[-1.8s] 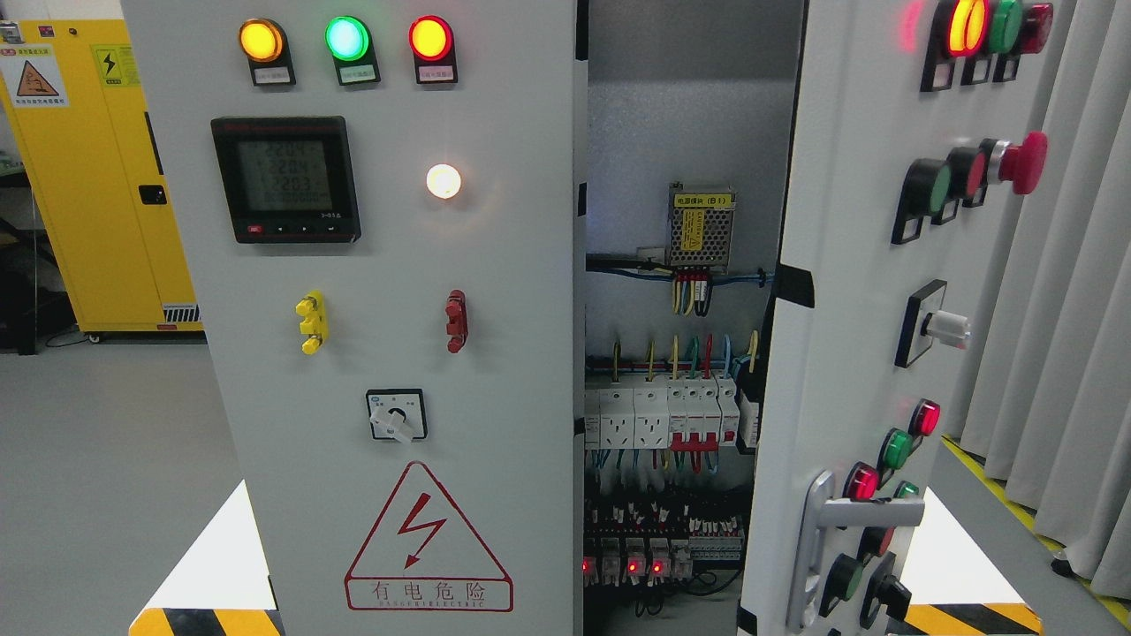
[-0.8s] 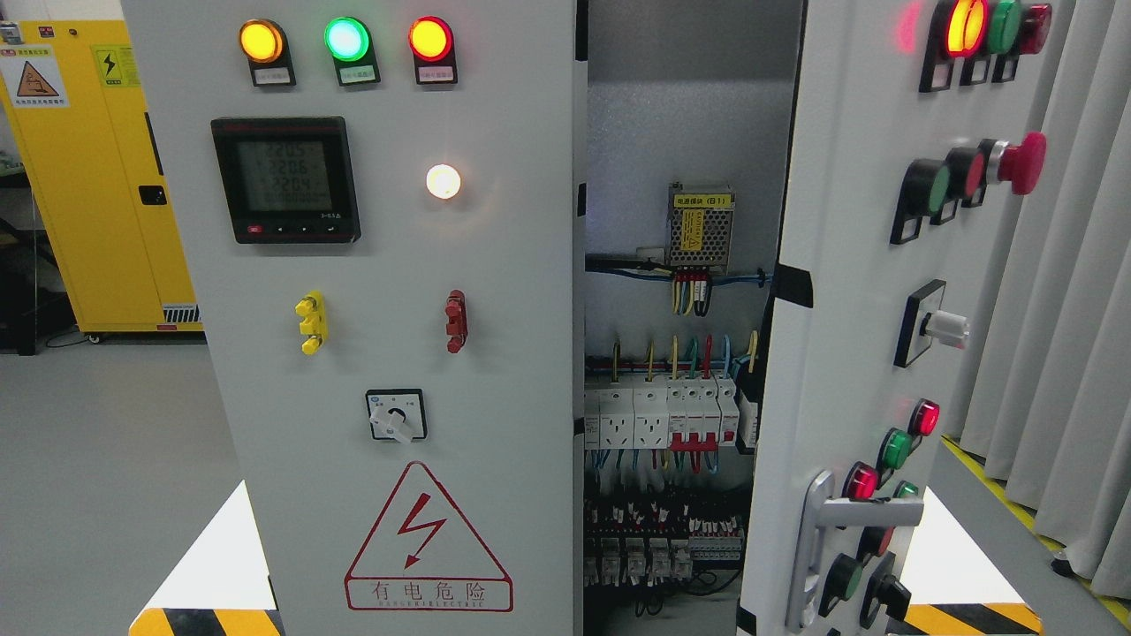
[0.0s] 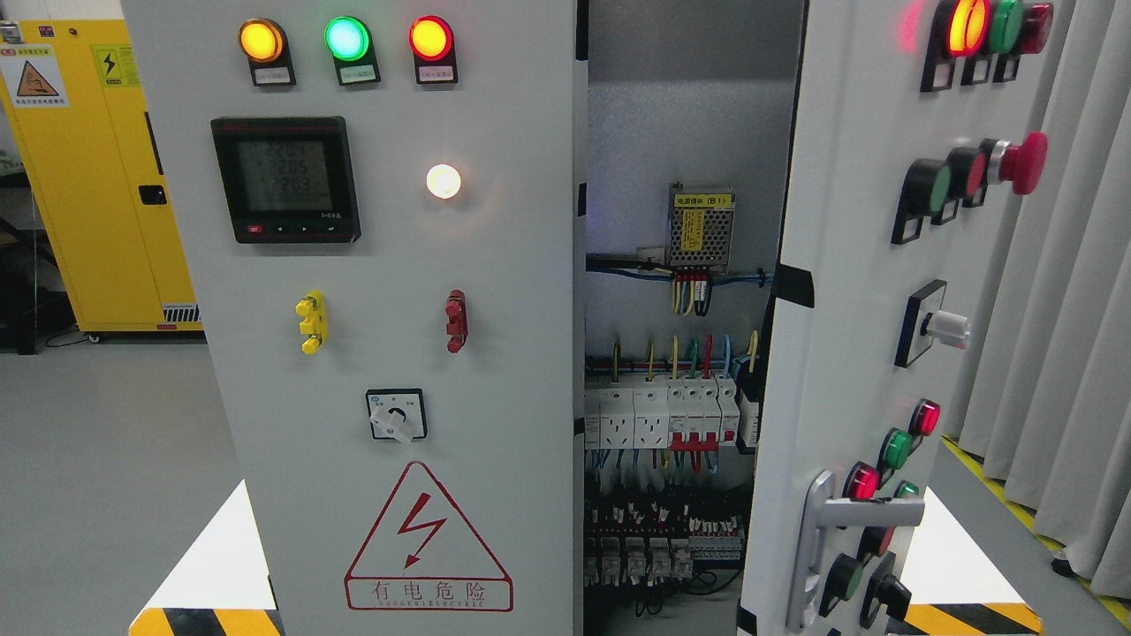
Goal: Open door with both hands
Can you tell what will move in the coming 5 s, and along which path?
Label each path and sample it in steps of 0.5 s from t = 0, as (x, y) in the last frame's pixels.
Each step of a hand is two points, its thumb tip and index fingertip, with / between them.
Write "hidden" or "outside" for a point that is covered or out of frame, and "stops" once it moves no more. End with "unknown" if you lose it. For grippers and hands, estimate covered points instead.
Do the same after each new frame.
grey cabinet door with push buttons and handle: (889, 314) (889, 314) (889, 314) (889, 314) (889, 314) (889, 314) (889, 314) (911, 318) (940, 322) (1001, 326) (1045, 329)
left robot hand: outside outside outside (334, 608)/(465, 541) (385, 515)/(515, 453) (473, 413)/(603, 364) (606, 346)/(720, 314) (721, 318)/(822, 296) (828, 299)/(918, 285) (907, 306)/(1005, 295) (987, 319)/(1071, 309)

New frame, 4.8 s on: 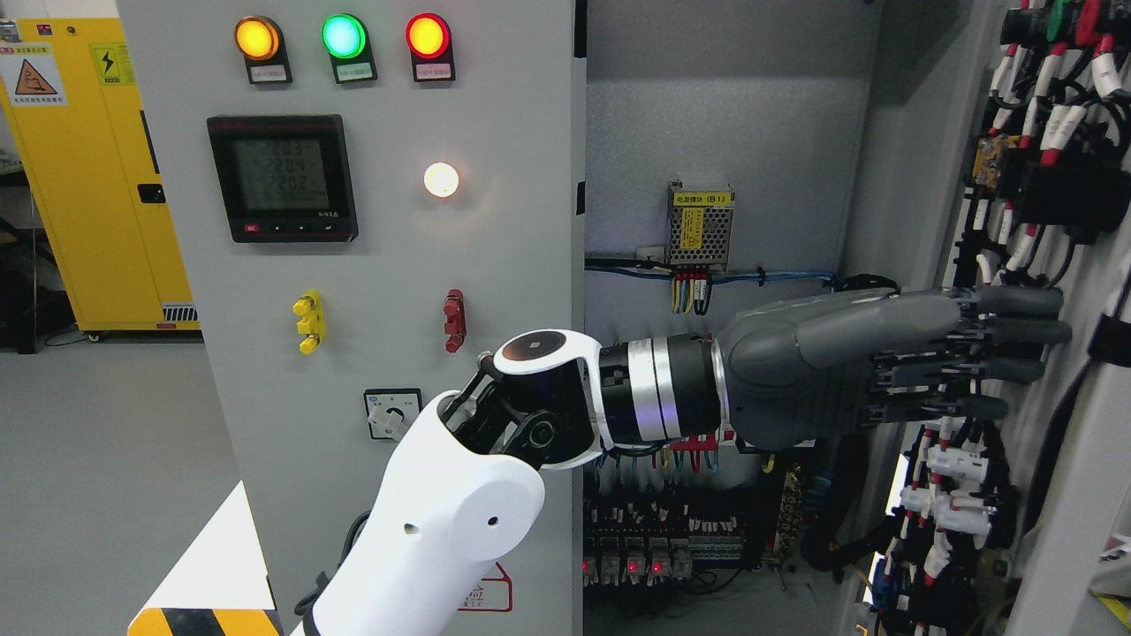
grey cabinet door with push buttons and handle: (1039, 329) (1054, 329) (1068, 329) stops
left robot hand: (956, 311)/(1059, 302) (1035, 332)/(1091, 321) (1115, 353)/(1124, 339) (1118, 379)/(1129, 359) (963, 400)/(1038, 376) (749, 516)/(849, 494) (576, 634)/(680, 624) outside outside outside outside

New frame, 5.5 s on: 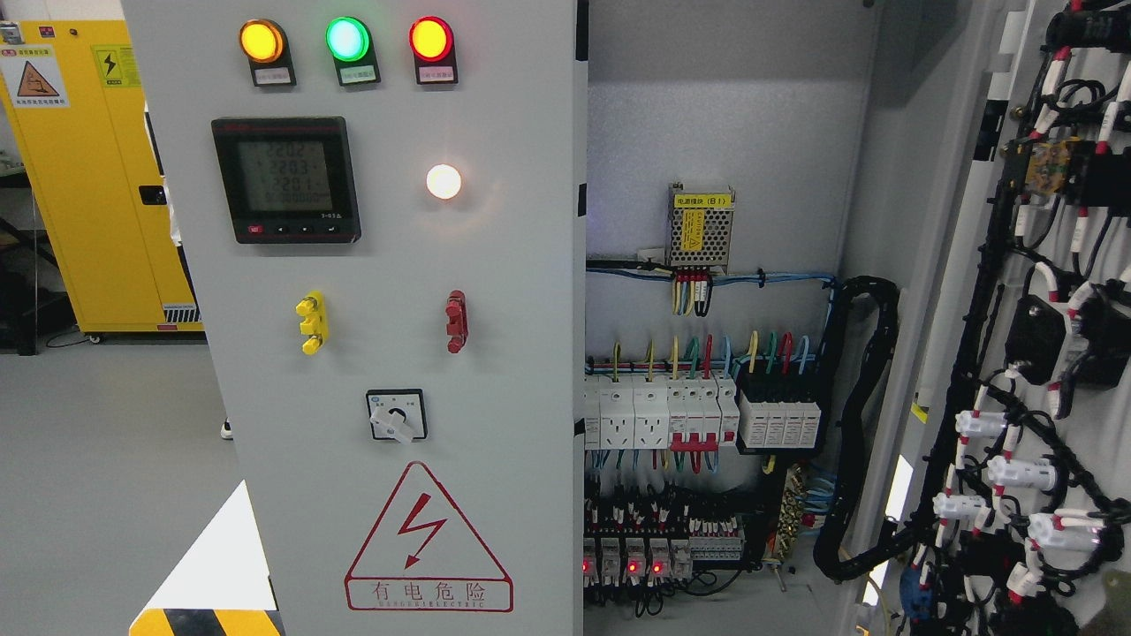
right robot hand: outside outside outside outside outside outside (655, 603)/(678, 509) (610, 520)/(641, 415) (583, 427)/(622, 341) (587, 374)/(621, 305) (579, 354)/(607, 292)

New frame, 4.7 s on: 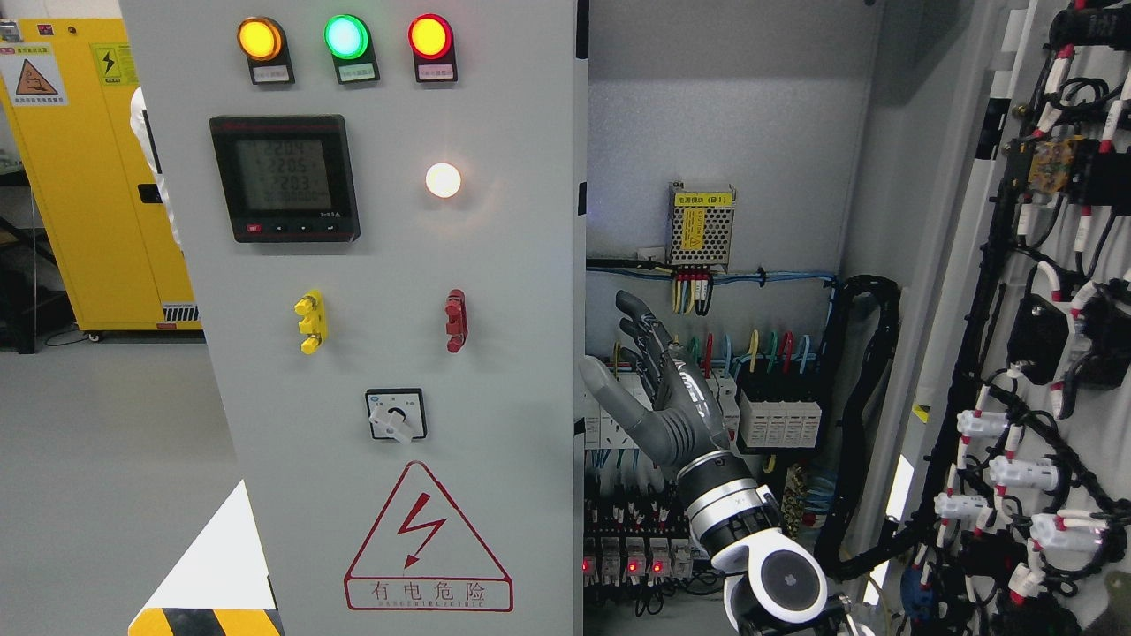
right robot hand: (585, 360)/(619, 295) (575, 350)/(599, 291) (565, 347)/(580, 287) (564, 341)/(573, 283) (566, 337)/(570, 286) (568, 333)/(567, 291) (574, 327)/(561, 290) (579, 321)/(556, 285) (579, 319)/(553, 282) stops

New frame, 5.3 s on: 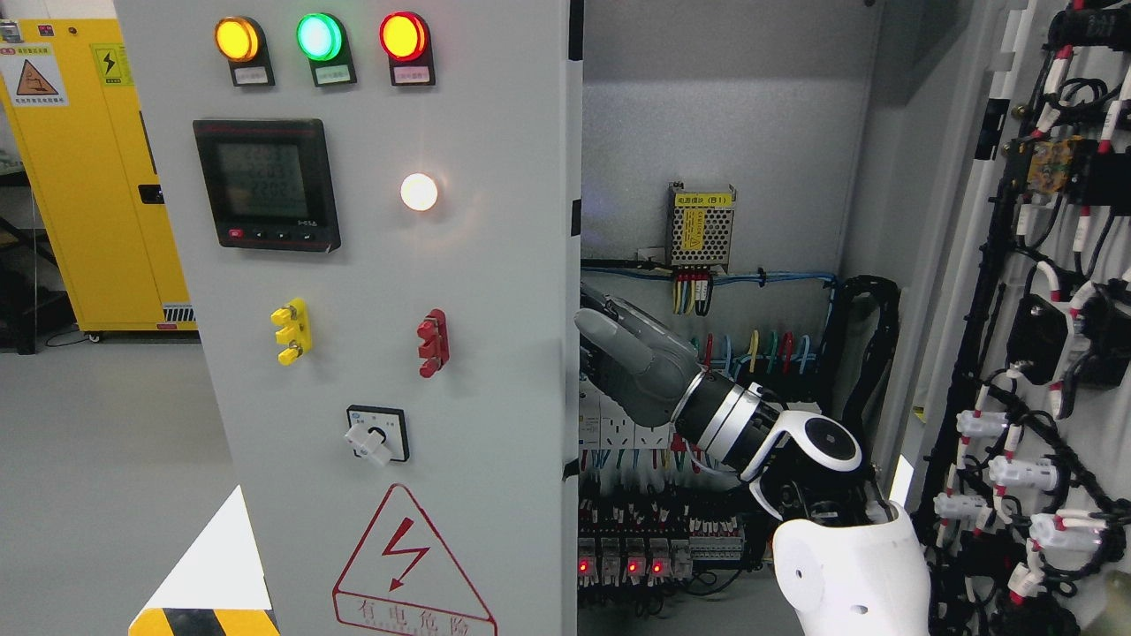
grey cabinet door with meter and warning sign: (369, 318) (250, 330) (154, 334) (83, 336) (92, 336) stops
right robot hand: (578, 316)/(543, 274) (585, 334)/(522, 281) (551, 417)/(482, 354) (496, 521)/(426, 448) (413, 622)/(346, 539) outside outside outside outside outside (456, 634)/(394, 606)

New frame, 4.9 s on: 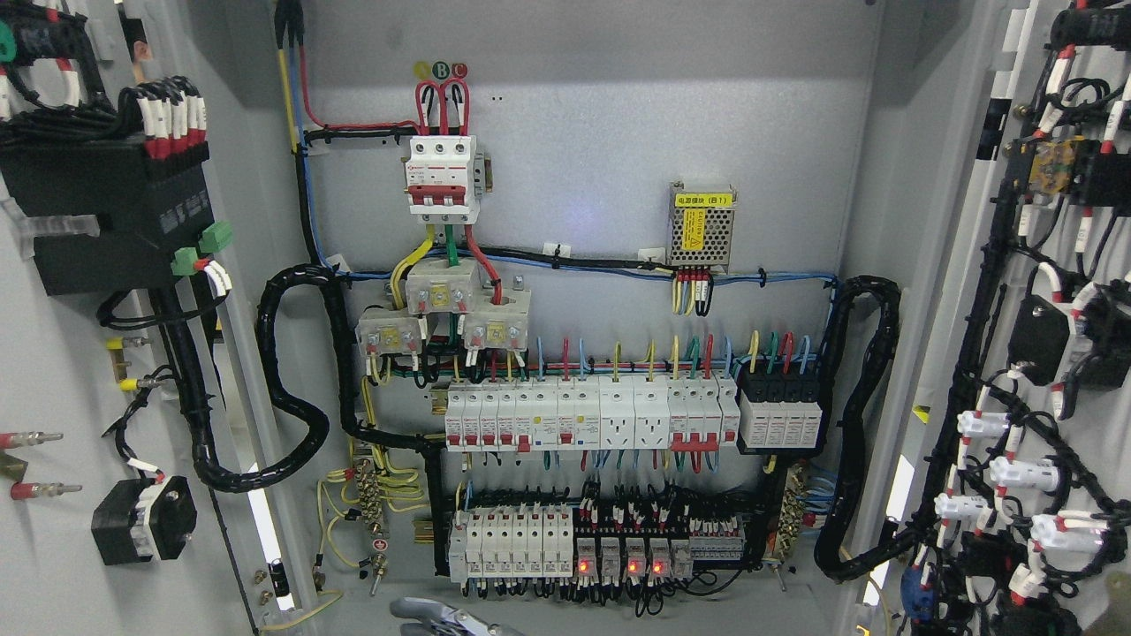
grey cabinet door with push buttons and handle: (1071, 329) (1071, 329) (1071, 329) (1077, 329) (1083, 329) (1088, 329) (1093, 329) (1097, 329) (1101, 329) stops
grey cabinet door with meter and warning sign: (95, 336) (95, 336) (95, 336) (95, 336) (95, 336) (95, 336) (92, 336) (75, 336) (58, 336) (44, 335) (32, 332)

